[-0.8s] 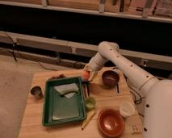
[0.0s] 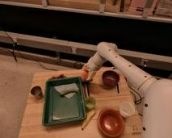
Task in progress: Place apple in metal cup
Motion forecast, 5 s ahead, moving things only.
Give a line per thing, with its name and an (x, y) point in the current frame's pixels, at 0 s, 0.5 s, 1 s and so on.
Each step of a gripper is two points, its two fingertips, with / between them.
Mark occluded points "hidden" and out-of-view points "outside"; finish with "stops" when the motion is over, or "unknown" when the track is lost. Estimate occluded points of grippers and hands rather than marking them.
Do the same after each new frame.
red apple: (85, 74) (82, 71) (71, 65) (65, 65) (59, 66) (57, 67) (59, 68) (61, 70) (66, 71) (65, 71) (54, 73)
robot's right gripper: (87, 75)/(86, 74) (84, 72)/(83, 71) (73, 66)/(72, 65) (66, 66)/(66, 65) (60, 68)/(59, 67) (60, 68)/(59, 67) (57, 69)/(57, 68) (57, 72)/(56, 71) (69, 72)/(69, 71) (69, 72)/(68, 71) (54, 73)/(53, 73)

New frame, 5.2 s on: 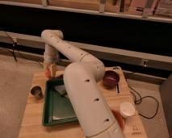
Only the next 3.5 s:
red apple: (49, 74) (42, 78) (38, 79) (35, 81) (32, 84) (31, 85) (32, 86) (31, 86)
robot's right gripper: (51, 74)/(50, 74) (45, 79)/(44, 78) (41, 80)/(40, 79) (38, 81)/(38, 80) (34, 85)/(34, 84) (35, 86)/(33, 85) (39, 89)/(30, 84) (41, 89)/(28, 83)

